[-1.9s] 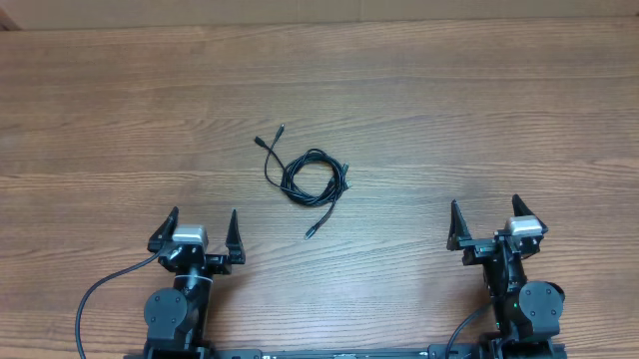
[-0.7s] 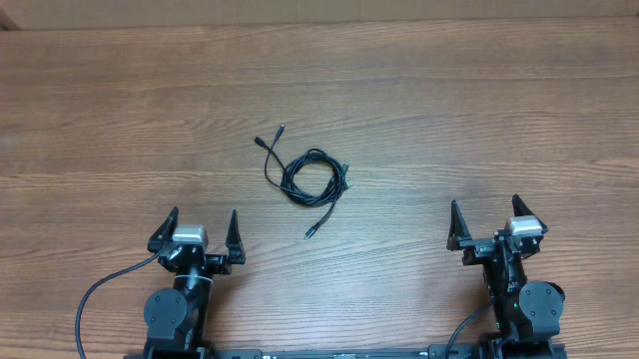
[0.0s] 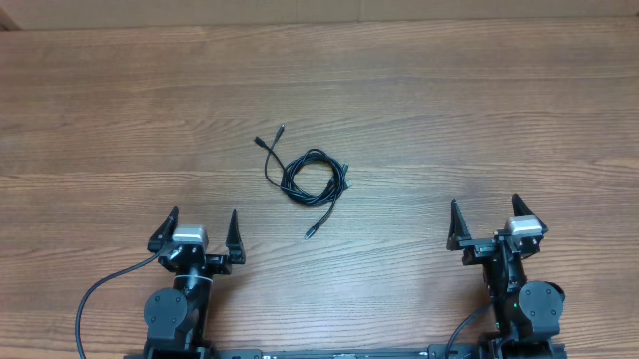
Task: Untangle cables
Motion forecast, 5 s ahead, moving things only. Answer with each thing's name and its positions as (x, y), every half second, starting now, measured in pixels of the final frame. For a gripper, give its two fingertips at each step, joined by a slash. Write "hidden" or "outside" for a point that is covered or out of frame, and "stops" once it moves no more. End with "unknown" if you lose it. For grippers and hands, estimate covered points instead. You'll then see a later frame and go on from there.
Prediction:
robot's left gripper: (179, 210)/(232, 212) (179, 210)/(232, 212) (179, 210)/(232, 212) (179, 210)/(233, 212) (179, 210)/(232, 212) (179, 210)/(232, 212) (179, 210)/(232, 212) (179, 210)/(232, 212) (178, 209)/(232, 210) (170, 192)/(232, 204) (126, 236)/(214, 262)

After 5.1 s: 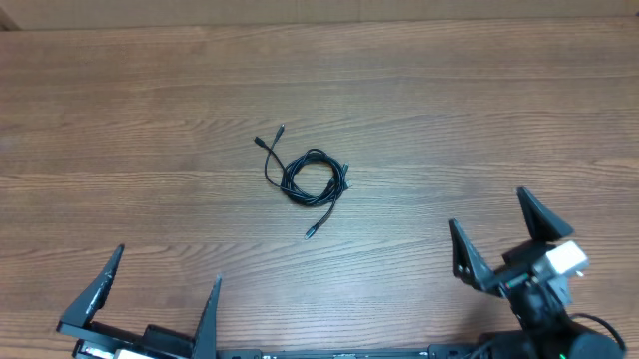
robot's left gripper: (125, 239)/(214, 269) (183, 171)/(248, 218) (240, 162)/(284, 182) (258, 184)/(295, 164) (260, 206)/(296, 182) (244, 207)/(287, 189) (259, 196)/(303, 184) (259, 195)/(303, 181) (261, 188)/(304, 174) (280, 178)/(280, 178) (273, 182)/(288, 177)
robot's right gripper: (457, 222)/(518, 191) (462, 209)/(521, 183) (429, 185)/(474, 175) (408, 188)/(446, 189) (403, 188)/(439, 194) (402, 178)/(438, 188) (407, 172)/(443, 190) (407, 172)/(444, 190) (402, 172)/(442, 185) (419, 174)/(421, 174) (387, 172)/(402, 176)

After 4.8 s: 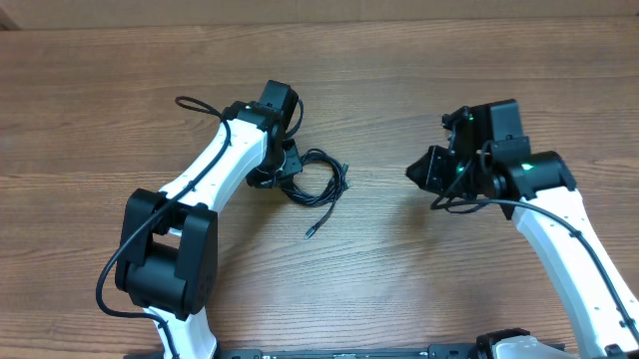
tangled black cable bundle: (310, 179) (310, 179) (308, 181) (298, 184) (296, 183) (297, 183) (292, 187) (287, 191) (287, 195) (296, 197) (308, 196)
robot's left gripper: (278, 179)/(281, 178) (268, 191)/(287, 186) (266, 201)/(285, 196) (267, 202)/(277, 200) (276, 199)/(293, 200) (290, 193)/(301, 196) (295, 198)/(301, 201) (298, 201)/(299, 201) (300, 207)/(300, 207) (309, 211)/(309, 211) (309, 209)/(309, 209)
robot's right gripper: (409, 174)/(412, 175) (362, 172)/(379, 176) (337, 178)/(345, 180) (323, 195)/(324, 195) (324, 189)/(338, 191) (330, 187)/(344, 191) (330, 188)/(344, 192) (321, 179)/(340, 184) (315, 182)/(331, 187) (318, 187)/(331, 190) (336, 190)/(342, 191)

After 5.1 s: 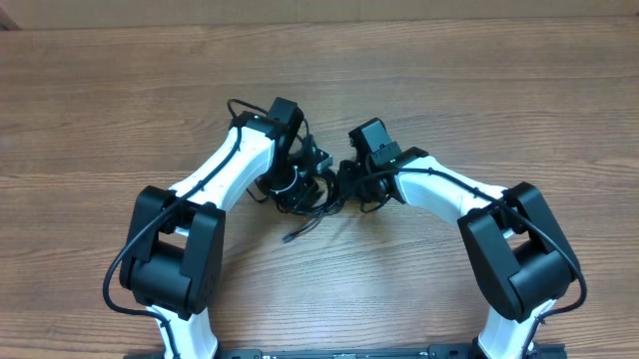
tangled black cable bundle: (310, 195) (316, 189) stops
robot's left gripper: (303, 207)/(303, 207) (289, 210)/(290, 211) (265, 216)/(271, 217) (285, 200)/(300, 198) (292, 207)/(306, 202) (267, 223)/(283, 218) (265, 219)/(279, 214) (262, 201)/(276, 192) (292, 209)/(304, 201) (292, 214)/(300, 207) (282, 213)/(287, 211)
robot's right gripper: (340, 188)/(345, 190) (347, 184)/(352, 185) (350, 181)/(356, 182) stops

